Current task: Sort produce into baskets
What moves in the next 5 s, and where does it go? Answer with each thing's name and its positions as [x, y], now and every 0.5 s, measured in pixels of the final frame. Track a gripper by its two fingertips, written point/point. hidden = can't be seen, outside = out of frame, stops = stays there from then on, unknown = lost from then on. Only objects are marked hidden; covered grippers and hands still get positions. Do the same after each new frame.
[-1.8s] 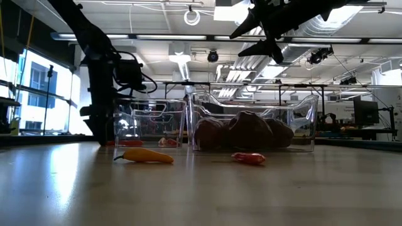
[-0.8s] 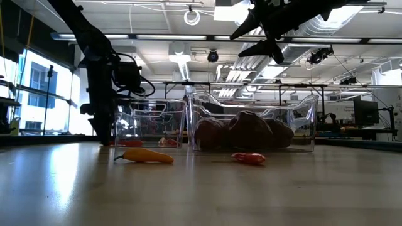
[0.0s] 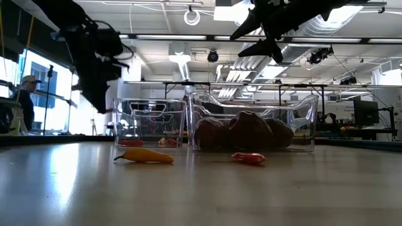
small red chili pepper: [107, 111] [142, 72] [146, 130] [147, 141] stops
small orange pepper: hidden hidden hidden hidden hidden hidden hidden [109, 44] [126, 84] [142, 125] [148, 141]
robot's left gripper: [103, 115]/[103, 115] [138, 76]/[139, 75] [149, 57]/[152, 41] outside outside outside outside [150, 25]/[150, 24] [160, 70]/[166, 62] [153, 28]/[157, 16] [151, 24]/[152, 14]
robot's right gripper: [231, 40]/[238, 55] [231, 42]/[239, 56] [231, 41]/[239, 55] [232, 44]/[240, 58] [233, 46]/[241, 59] [234, 47]/[242, 60] [236, 51]/[244, 63] [234, 48]/[243, 61] [237, 9]/[242, 27] outside/[232, 24] [236, 106]/[261, 113]

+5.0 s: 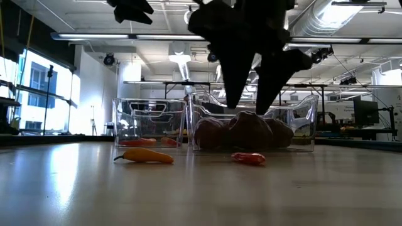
wrinkled red chili pepper: [249, 158] [249, 158] [246, 109] [179, 69] [165, 97] [157, 143] stops
yellow-orange pepper with green stem: [146, 156] [146, 156] [146, 156] [146, 156] [146, 156] [146, 156] [146, 156] [146, 156] [146, 156] [142, 154] [145, 112]
robot's left gripper: [151, 24]/[152, 14] [149, 26]/[150, 17] [148, 26]/[151, 15] [155, 2]/outside outside outside [140, 38]/[123, 26] [151, 115]/[135, 106] [157, 144]/[143, 141] [151, 161]/[148, 162] [154, 57]/[154, 57]
robot's right gripper: [236, 106]/[261, 113] [246, 166]/[271, 162] [271, 133]/[272, 132] [167, 53]/[168, 53] [162, 79]/[169, 83] [191, 46]/[202, 56] [271, 46]/[286, 59] [286, 47]/[300, 60] [290, 50]/[304, 62] [290, 51]/[304, 62] [287, 49]/[301, 60]

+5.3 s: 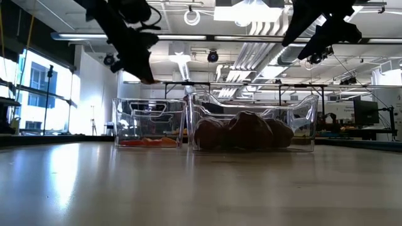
small orange pepper: [148, 141] [141, 141] [137, 141] stops
wrinkled red chili pepper: [157, 143] [165, 143] [170, 143] stops
yellow-orange pepper with green stem: [148, 81] [162, 119] [169, 143] stops
long orange pepper: hidden hidden hidden hidden hidden hidden [175, 108] [156, 142] stops
robot's left gripper: [150, 81]/[151, 80] [154, 58]/[158, 50] [156, 22]/[160, 10] [159, 18]/[162, 6] outside outside outside stops
robot's right gripper: [284, 47]/[299, 59] [306, 40]/[320, 58] outside outside outside [189, 29]/[190, 29] [172, 48]/[178, 55] [227, 62]/[238, 68] [384, 83]/[395, 84] outside outside

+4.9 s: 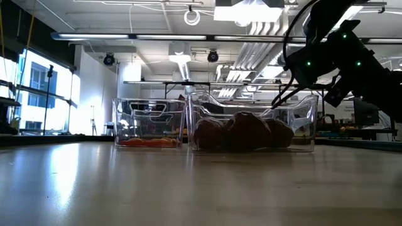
robot's right gripper: outside outside/[398, 130] [400, 140]/[393, 134] [337, 90]/[340, 89] outside outside outside outside outside outside [391, 141]/[391, 141]

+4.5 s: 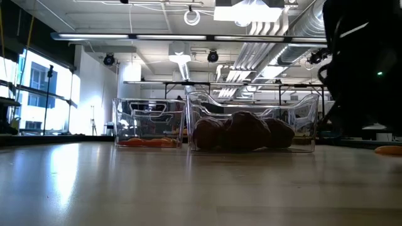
curved orange pepper: [391, 151] [391, 151] [391, 152] [388, 153] [374, 157] [363, 159] [363, 159] [363, 159] [363, 159] [364, 160] [255, 87]
robot's left gripper: outside outside outside outside outside outside outside outside outside [133, 33]/[133, 33] outside
robot's right gripper: outside [391, 141]/[391, 141] outside outside [372, 161]/[372, 161] [314, 80]/[314, 80] [359, 79]/[357, 82] [354, 111]/[329, 112] [368, 133]/[340, 131] [389, 172]/[357, 165] [287, 98]/[286, 98]

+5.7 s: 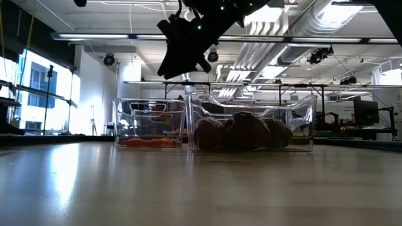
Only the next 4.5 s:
curved orange pepper: [163, 116] [161, 135] [160, 143] stops
robot's left gripper: outside outside outside [110, 25]/[110, 25] [112, 32]/[112, 32] [112, 33]/[112, 33] [112, 35]/[112, 35] [105, 36]/[105, 36] [105, 39]/[105, 39] [102, 34]/[102, 34]
robot's right gripper: [162, 74]/[166, 76] [183, 53]/[192, 61] [256, 40]/[257, 41] [316, 33]/[316, 33] [308, 48]/[308, 48] [314, 64]/[314, 64] [316, 73]/[316, 73] [318, 44]/[318, 44] [323, 44]/[323, 44] [323, 51]/[323, 51]

